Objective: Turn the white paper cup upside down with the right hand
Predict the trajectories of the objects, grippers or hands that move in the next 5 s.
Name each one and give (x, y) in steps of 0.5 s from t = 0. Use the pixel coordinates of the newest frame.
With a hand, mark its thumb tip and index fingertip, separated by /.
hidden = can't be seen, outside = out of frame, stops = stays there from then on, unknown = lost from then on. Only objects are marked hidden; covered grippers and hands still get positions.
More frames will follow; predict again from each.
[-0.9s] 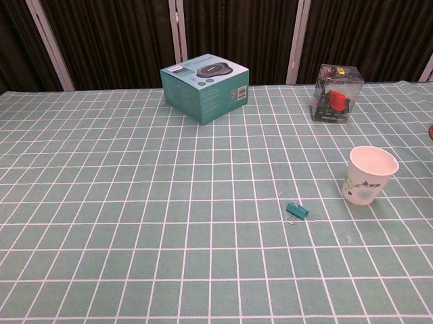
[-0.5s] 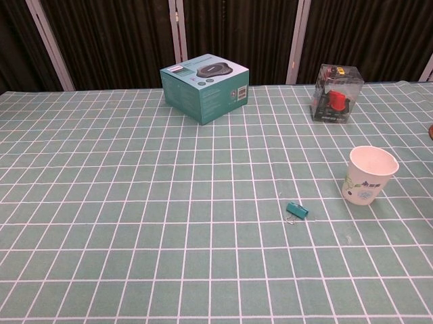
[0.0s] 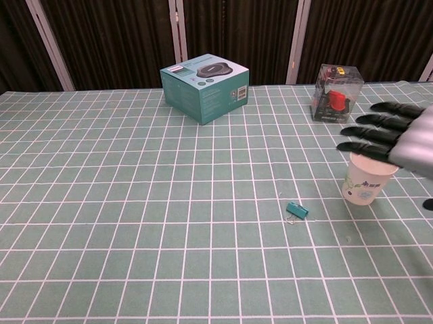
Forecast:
white paper cup: (368, 176) (368, 176) (372, 174) (371, 172) (351, 161) (332, 163) (338, 171) (342, 176) stops
right robot hand: (424, 205)/(337, 147) (381, 206)/(300, 171) (385, 194)/(323, 170) (378, 185)/(327, 166) (359, 177)/(312, 144) (334, 182)/(302, 142) (341, 189)/(298, 138) (350, 189)/(290, 141) (356, 194)/(292, 166) (353, 194)/(304, 175) (345, 190)/(308, 171)

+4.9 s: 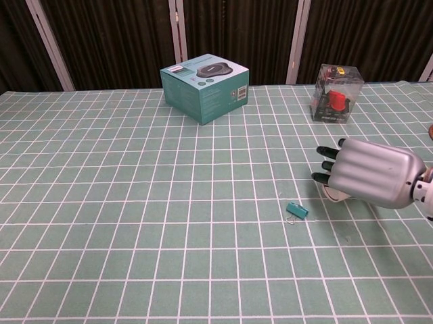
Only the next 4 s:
white paper cup: (349, 177) (327, 164) (292, 168) (283, 173) (290, 181) (298, 191) (300, 199) stops
right robot hand: (349, 192)/(312, 176) (329, 183)/(292, 149) (292, 188)/(263, 145) (281, 192)/(256, 149) (288, 201)/(259, 153) (300, 213)/(267, 159) (323, 223)/(282, 165) (332, 210)/(288, 146) outside

